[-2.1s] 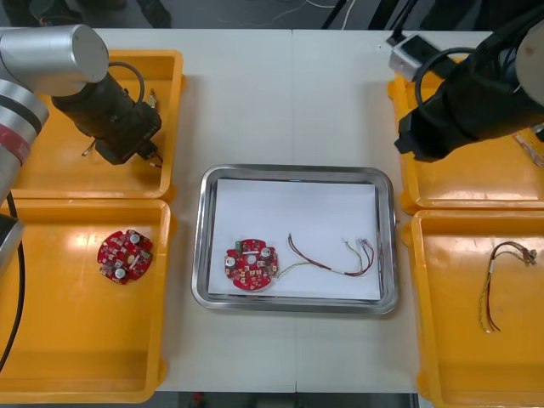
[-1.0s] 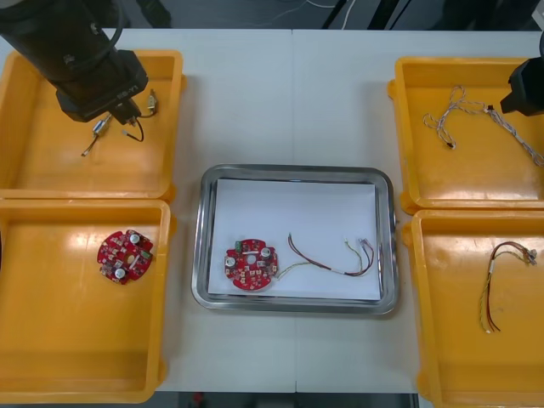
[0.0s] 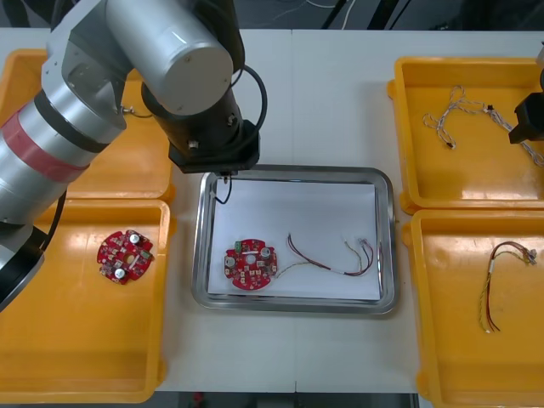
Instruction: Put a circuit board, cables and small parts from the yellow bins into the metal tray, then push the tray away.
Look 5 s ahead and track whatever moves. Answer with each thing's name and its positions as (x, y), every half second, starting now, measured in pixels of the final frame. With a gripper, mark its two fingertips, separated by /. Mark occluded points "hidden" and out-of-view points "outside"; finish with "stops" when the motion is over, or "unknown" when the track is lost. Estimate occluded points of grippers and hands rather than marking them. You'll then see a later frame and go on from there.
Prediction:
copper solenoid with black lead: (224, 177) (236, 202) (236, 207) stops
robot's left gripper: (233, 173)/(225, 174) (245, 199)/(237, 199) (246, 206)/(238, 207) (243, 209)/(235, 209) (253, 207)/(227, 209) (251, 198)/(223, 200) (227, 176)/(197, 183) (162, 150)/(132, 157) (123, 139)/(94, 145) (108, 126)/(81, 125) (98, 124)/(74, 119)
robot's right gripper: (511, 142)/(542, 140) (513, 130)/(542, 127) (515, 130)/(542, 127) (513, 120)/(541, 115) (515, 114)/(542, 108) (513, 117)/(541, 112) (496, 109)/(523, 105) (483, 110)/(509, 106) (480, 106)/(506, 103) (477, 105)/(502, 103) (474, 113)/(498, 113)

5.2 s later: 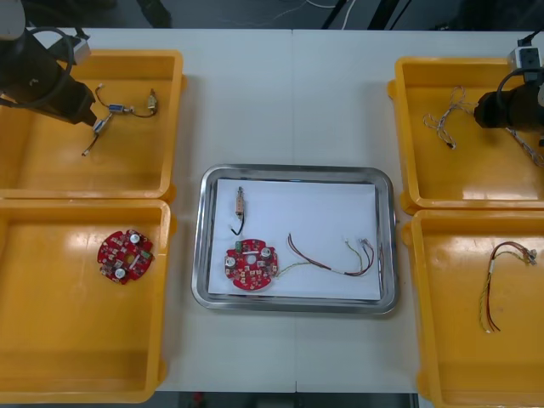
blue solenoid with black lead: (98, 131) (98, 131) (98, 131) (97, 132) (97, 133) (98, 131) (95, 134) (94, 148) (106, 152) (114, 152) (114, 151)
black and white twisted cable: (516, 135) (513, 137) (507, 138) (504, 141) (501, 143) (492, 144) (482, 145) stops
robot's left gripper: (95, 124)/(72, 117) (98, 126)/(75, 120) (113, 131)/(91, 126) (106, 130)/(99, 129) (108, 130)/(100, 129) (113, 129)/(106, 127) (110, 127)/(102, 126) (107, 142)/(98, 140) (116, 142)/(105, 143) (125, 144)/(115, 145) (125, 144)/(115, 145)
robot's right gripper: (474, 114)/(498, 114) (485, 114)/(486, 114) (483, 112)/(484, 112) (490, 111)/(491, 111) (490, 121)/(490, 121) (476, 118)/(477, 118) (470, 119)/(471, 119) (459, 123)/(484, 120) (477, 125)/(501, 122) (499, 136)/(521, 124) (494, 147)/(513, 132)

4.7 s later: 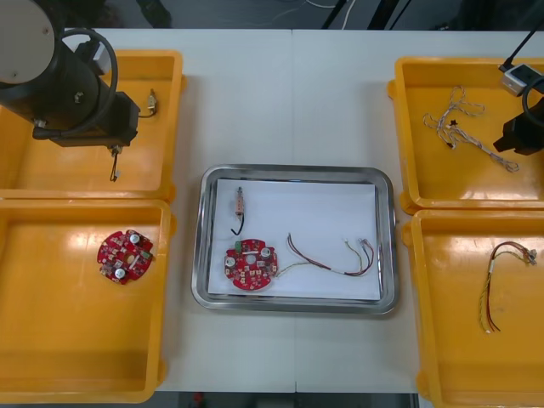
black and white twisted cable: (479, 145) (479, 145) (479, 145) (480, 145) (480, 145) (482, 138) (508, 115) (523, 104) (491, 105) (411, 134) (354, 181)
robot's right gripper: (495, 149)/(515, 137) (496, 148)/(513, 132) (481, 159)/(497, 145) (472, 155)/(487, 140) (477, 150)/(481, 146) (482, 139)/(483, 139) (517, 122)/(517, 121) (539, 118)/(540, 117) (496, 110)/(496, 110) (419, 135)/(419, 135) (359, 180)/(359, 179)

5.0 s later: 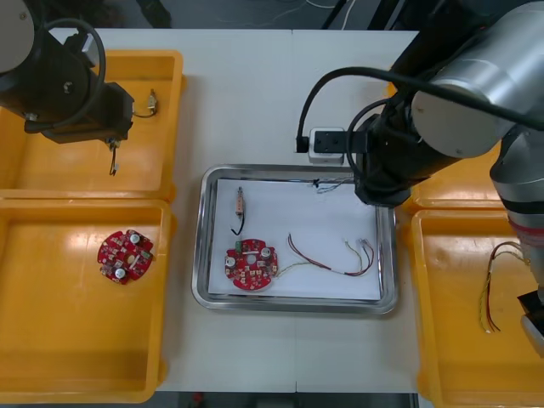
blue solenoid with black lead: (113, 146) (113, 146) (114, 146) (114, 146) (114, 146) (114, 146) (117, 147) (136, 154) (175, 168) (222, 184) (256, 201)
black and white twisted cable: (354, 181) (341, 194) (327, 207) (329, 212) stops
robot's left gripper: (122, 138)/(112, 139) (123, 138)/(113, 140) (123, 138)/(113, 140) (123, 138)/(113, 140) (123, 138)/(113, 140) (123, 138)/(113, 140) (125, 139)/(115, 140) (143, 144)/(133, 146) (183, 160)/(173, 161) (233, 174)/(224, 175) (263, 189)/(254, 190)
robot's right gripper: (359, 180)/(359, 179) (332, 194)/(332, 194) (328, 203)/(328, 203) (327, 216)/(329, 199) (327, 220)/(330, 194) (352, 216)/(356, 190) (400, 148)/(414, 121) (463, 139)/(489, 120) (502, 170)/(535, 167) (525, 227)/outside (528, 243)/outside

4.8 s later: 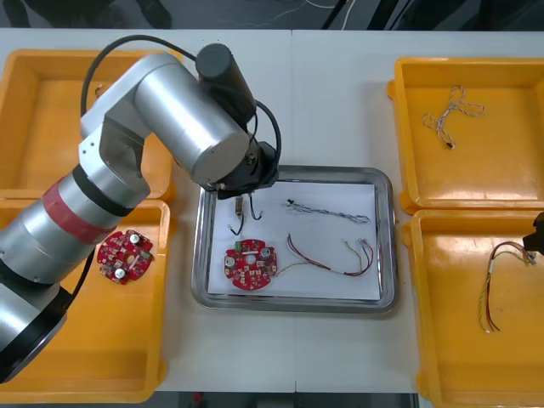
blue solenoid with black lead: (252, 193) (261, 213) stops
robot's left gripper: (256, 181)/(247, 183) (268, 201)/(259, 202) (279, 200)/(253, 201) (275, 199)/(249, 202) (256, 185)/(229, 190) (194, 172)/(164, 178) (131, 152)/(100, 158) (95, 175)/(64, 183) (65, 194)/(32, 197) (40, 209)/(5, 212) (39, 209)/(4, 212)
robot's right gripper: (525, 245)/outside (528, 242)/outside (527, 242)/outside (526, 241)/outside (525, 241)/outside (520, 242)/outside (490, 214)/(520, 210) (413, 216)/(436, 201) (337, 233)/(357, 209) (327, 269)/(329, 236) (303, 304)/(302, 272)

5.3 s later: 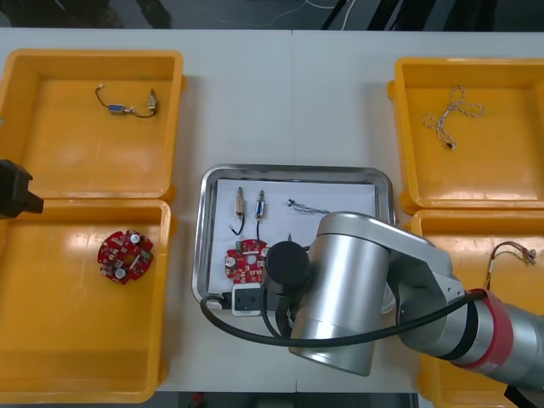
copper solenoid with black lead: (239, 209) (239, 209) (239, 209) (239, 209) (237, 209) (233, 205) (231, 188) (236, 167) (244, 150) (252, 133) (248, 122)
blue solenoid with black lead: (259, 212) (259, 212) (259, 212) (259, 211) (258, 211) (253, 206) (252, 189) (256, 169) (264, 152) (271, 135) (268, 127)
black and white twisted cable: (329, 212) (329, 212) (329, 212) (329, 211) (326, 210) (321, 202) (318, 181) (321, 162) (328, 148) (335, 133) (332, 127)
metal tray lined with paper: (295, 239) (295, 239) (295, 239) (295, 239) (294, 237) (291, 230) (291, 209) (295, 188) (300, 170) (305, 153) (302, 145)
round red circuit board: (251, 264) (251, 264) (251, 264) (251, 264) (250, 263) (249, 258) (250, 238) (254, 216) (259, 197) (264, 178) (259, 169)
multicolored wire harness: (332, 259) (332, 259) (332, 259) (331, 259) (330, 257) (327, 248) (325, 224) (328, 203) (333, 188) (338, 173) (334, 164)
robot's right gripper: (301, 318)/(300, 287) (294, 325)/(294, 294) (293, 321)/(293, 292) (294, 319)/(294, 291) (294, 309)/(294, 299) (292, 303)/(291, 294) (299, 275)/(299, 268) (302, 245)/(301, 239) (302, 231)/(302, 224) (307, 214)/(307, 207) (302, 203)/(302, 196)

